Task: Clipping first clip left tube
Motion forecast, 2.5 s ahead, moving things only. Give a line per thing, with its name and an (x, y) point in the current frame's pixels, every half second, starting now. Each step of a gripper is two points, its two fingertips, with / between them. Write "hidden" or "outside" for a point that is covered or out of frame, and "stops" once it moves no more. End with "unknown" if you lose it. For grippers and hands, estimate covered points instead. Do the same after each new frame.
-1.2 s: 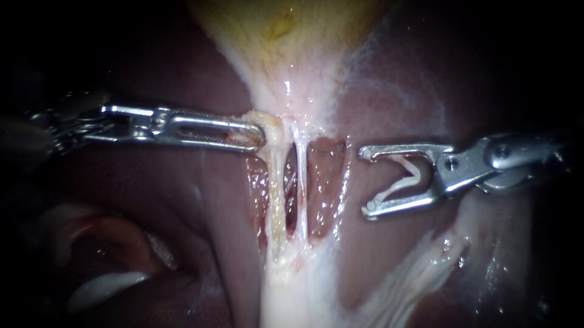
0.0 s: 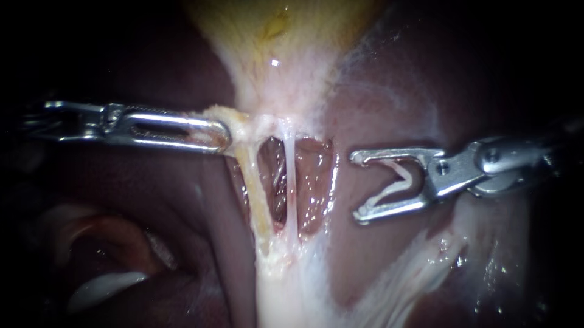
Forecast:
white surgical clip: (388, 186) (351, 196) (315, 206) (289, 215) (271, 226) (261, 234)
right gripper: (351, 158)/(355, 218) (316, 170)/(319, 228) (282, 182)/(283, 238) (258, 191)/(257, 245) (238, 204)/(238, 257) (228, 215)/(230, 265)

